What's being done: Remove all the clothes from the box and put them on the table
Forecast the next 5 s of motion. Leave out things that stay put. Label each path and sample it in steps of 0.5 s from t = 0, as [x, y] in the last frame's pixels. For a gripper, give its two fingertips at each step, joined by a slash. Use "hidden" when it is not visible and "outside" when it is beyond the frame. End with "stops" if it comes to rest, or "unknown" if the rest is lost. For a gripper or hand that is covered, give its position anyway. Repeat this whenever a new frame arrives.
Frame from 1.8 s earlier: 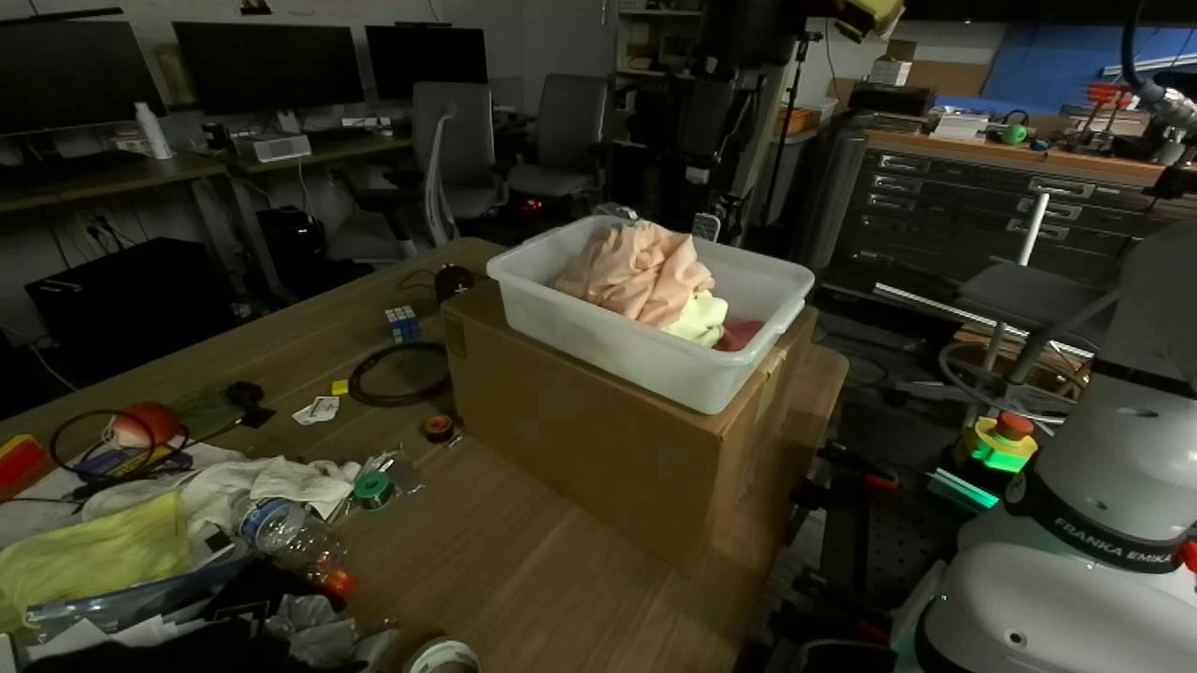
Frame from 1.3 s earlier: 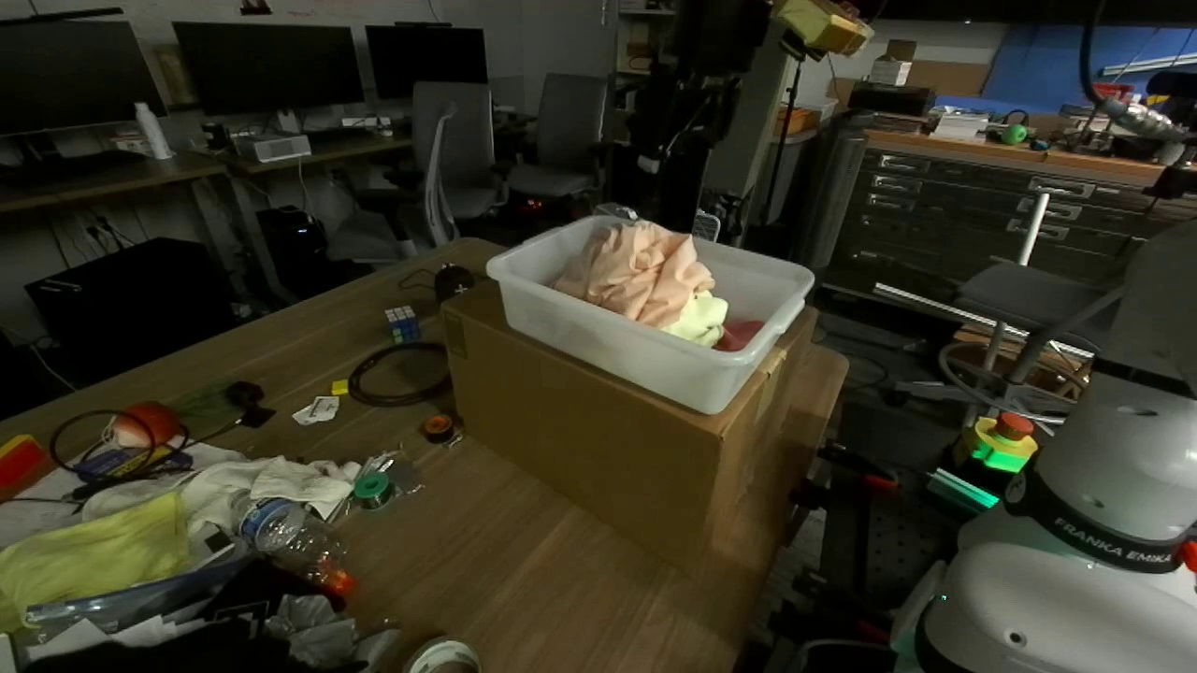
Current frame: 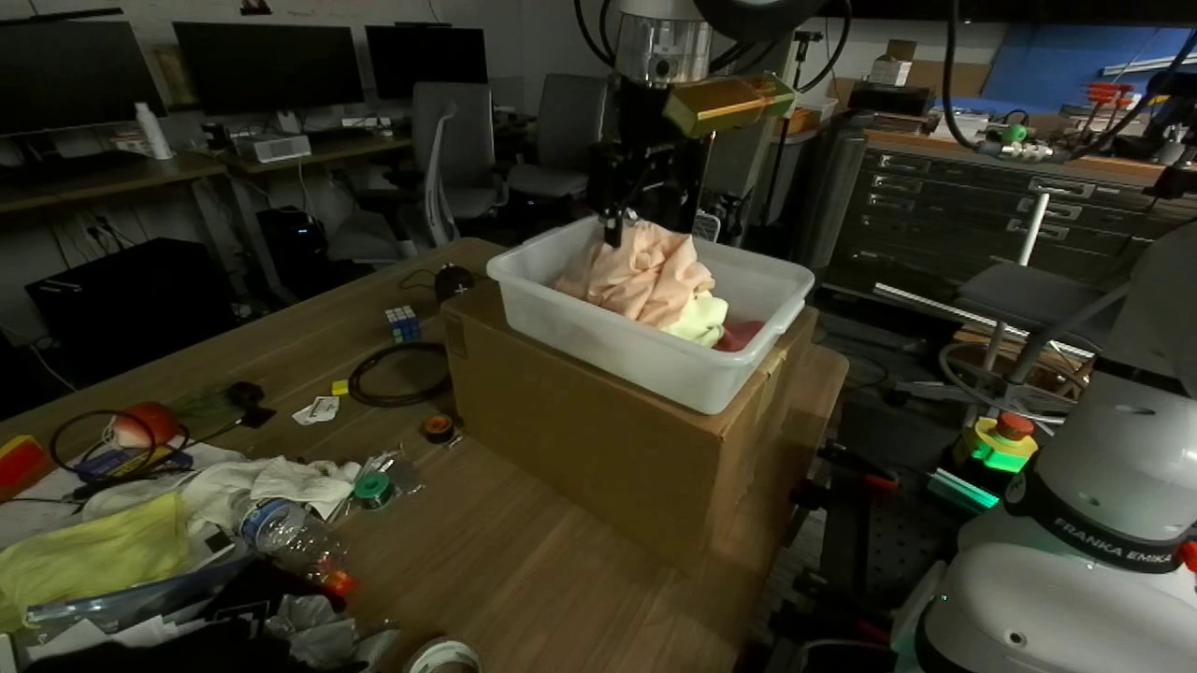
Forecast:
peach cloth: [636, 275] [636, 276] [636, 277] [636, 279] [636, 282] [632, 258] [630, 223] [643, 117] [602, 112] [509, 237] [548, 560]
gripper: [667, 222]/[615, 243] [679, 231]/[627, 250] [662, 241]/[616, 263] [655, 252]/[612, 276] [645, 266]/[619, 281] [631, 253]/[626, 255] [639, 167]/[633, 168] [660, 37]/[654, 36] [611, 12]/[605, 12] [503, 119]/[498, 123] [505, 234]/[501, 266]

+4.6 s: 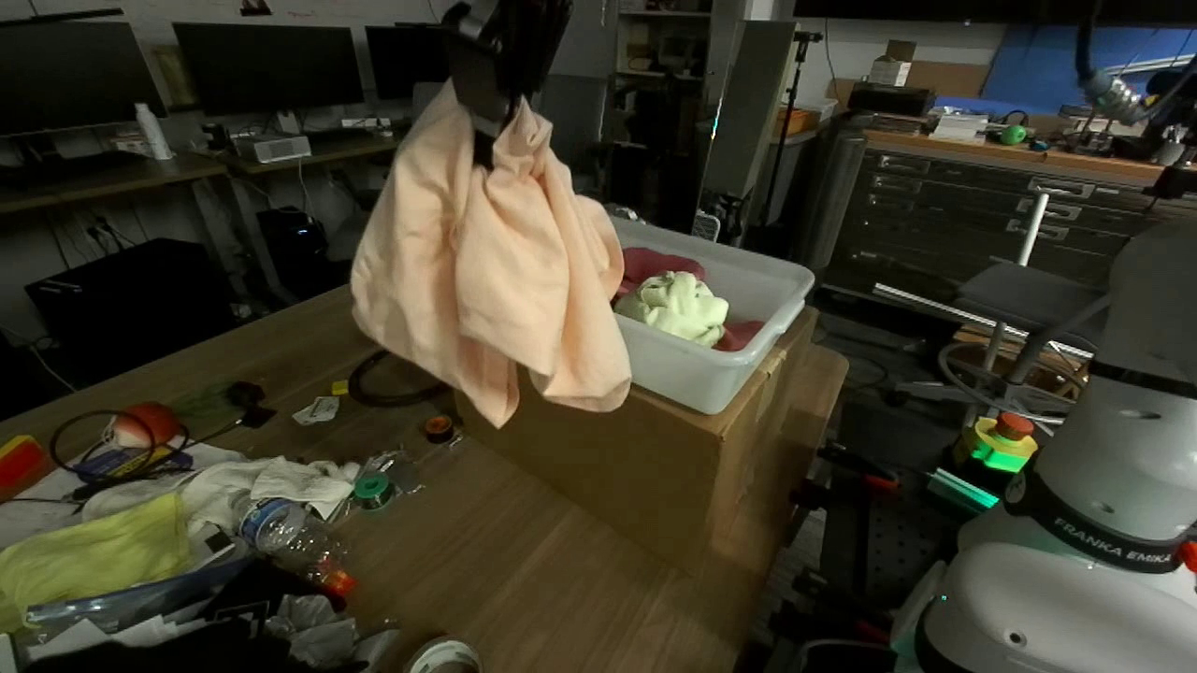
peach cloth: [490, 262] [558, 610] [563, 615] stops
gripper: [493, 150]/[488, 154] [513, 237]/[513, 279] [545, 181]/[541, 248] [614, 180]/[584, 222] [664, 234]/[617, 258] [683, 261]/[620, 274] [708, 278]/[636, 290] [710, 291]/[634, 297] stops

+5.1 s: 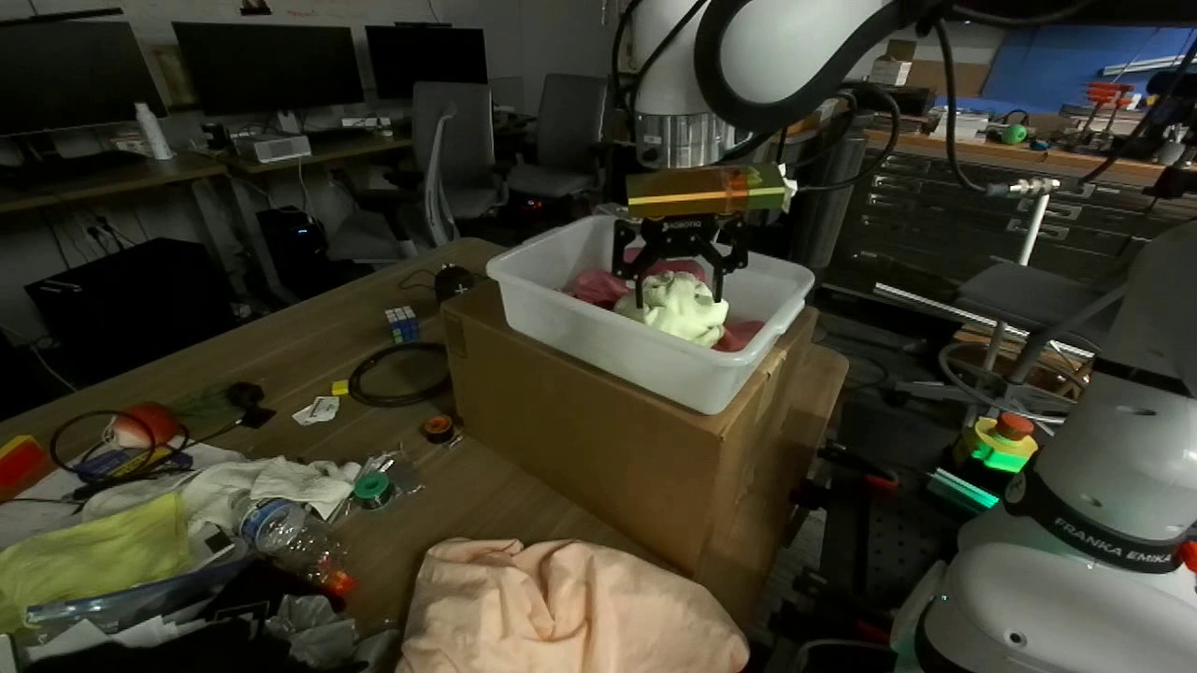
pale yellow cloth: [675, 310] [677, 312] [677, 315] [673, 313] [664, 277] [661, 216] [629, 166] [556, 170] [492, 390] [498, 594] [501, 615]
gripper: [712, 298]/[642, 303] [713, 309]/[647, 315] [695, 318]/[665, 321] [677, 314]/[670, 314] [673, 252]/[665, 252] [685, 157]/[677, 156] [662, 99]/[654, 97] [580, 83]/[570, 82] [511, 170]/[484, 176] [540, 198]/[499, 243] [605, 164]/[559, 196]

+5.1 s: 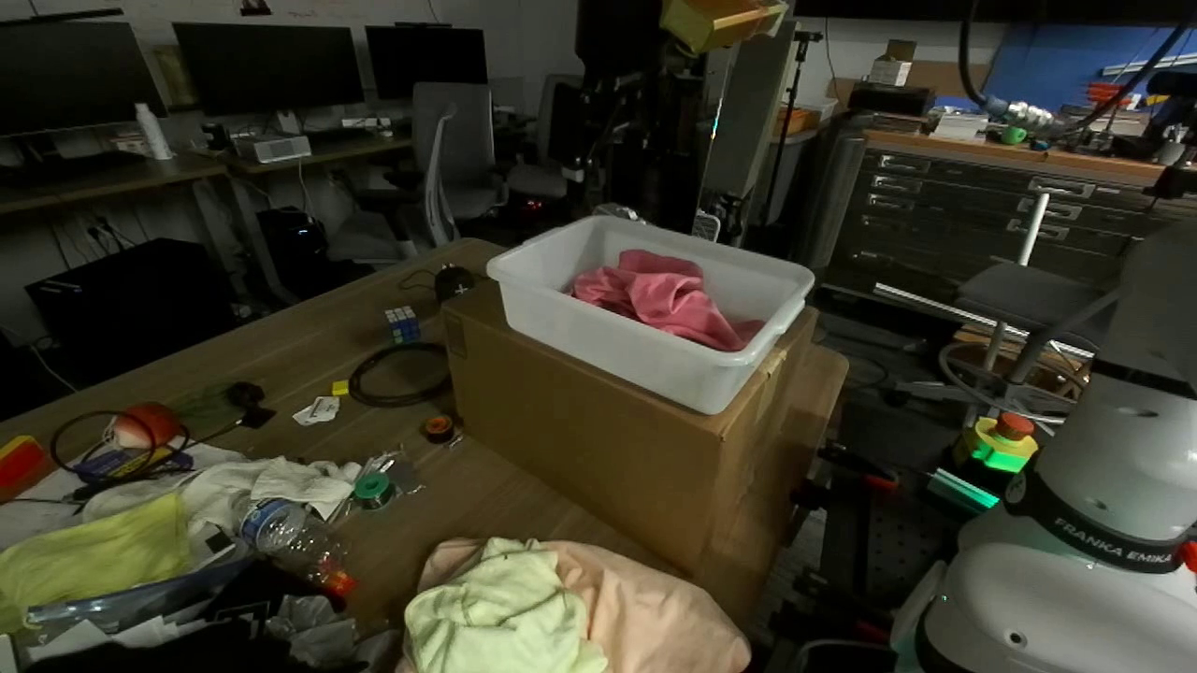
pink cloth: [664, 305] [664, 305] [664, 305] [664, 305] [664, 305] [664, 305] [664, 306] [661, 304] [652, 297] [634, 236] [628, 159]
gripper: [626, 171]/[579, 199] [668, 215]/[617, 236] [679, 248]/[625, 263] [683, 267]/[628, 278] [674, 276]/[621, 288] [669, 281]/[618, 296] [672, 285]/[624, 300] [657, 296]/[639, 302] [648, 283]/[642, 285] [647, 187]/[641, 187] [663, 59]/[656, 58]

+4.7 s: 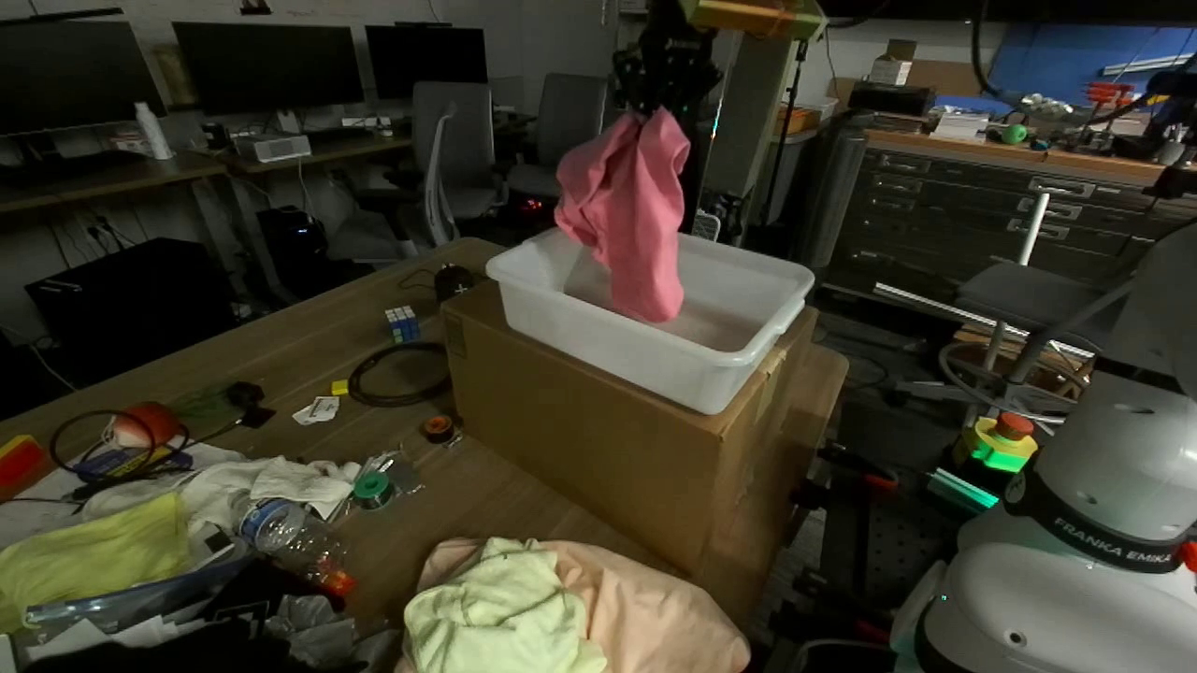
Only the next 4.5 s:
pink cloth: [627, 209] [628, 135] [574, 185] [521, 311] [524, 615] stops
gripper: [651, 141]/[644, 141] [661, 39]/[654, 37] [591, 70]/[584, 70] [526, 161]/[521, 164] [557, 217]/[552, 256] [601, 144]/[582, 203] [699, 153]/[679, 200] [743, 138]/[720, 178] [733, 135]/[698, 165] unknown

